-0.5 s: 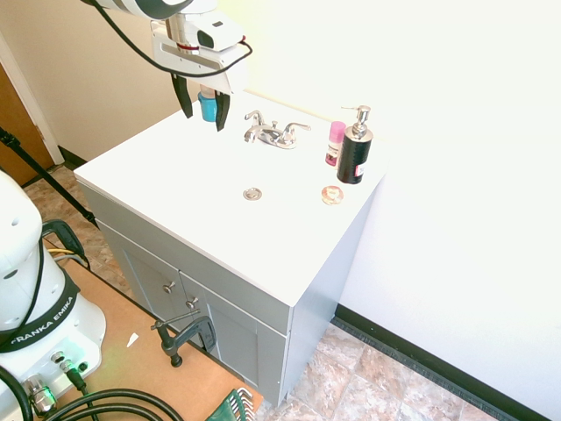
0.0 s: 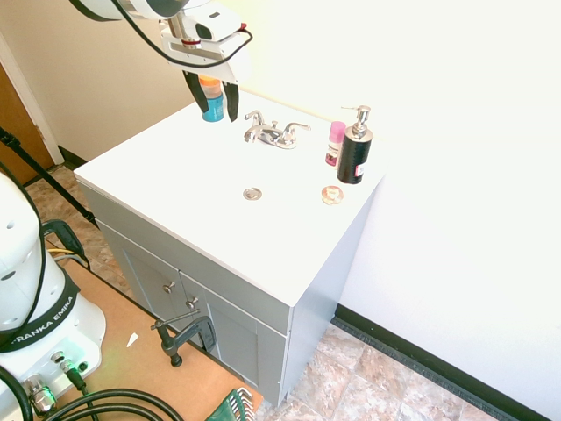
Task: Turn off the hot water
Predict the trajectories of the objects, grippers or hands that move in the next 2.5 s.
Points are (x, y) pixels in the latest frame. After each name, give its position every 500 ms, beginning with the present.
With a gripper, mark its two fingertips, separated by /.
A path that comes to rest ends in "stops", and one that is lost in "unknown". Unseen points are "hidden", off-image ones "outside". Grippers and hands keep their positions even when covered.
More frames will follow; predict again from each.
robot gripper with black fingers: (205, 112)/(233, 121) (236, 105)/(260, 111) (253, 112)/(276, 114) (251, 113)/(273, 116) (246, 113)/(268, 118) (241, 112)/(263, 119)

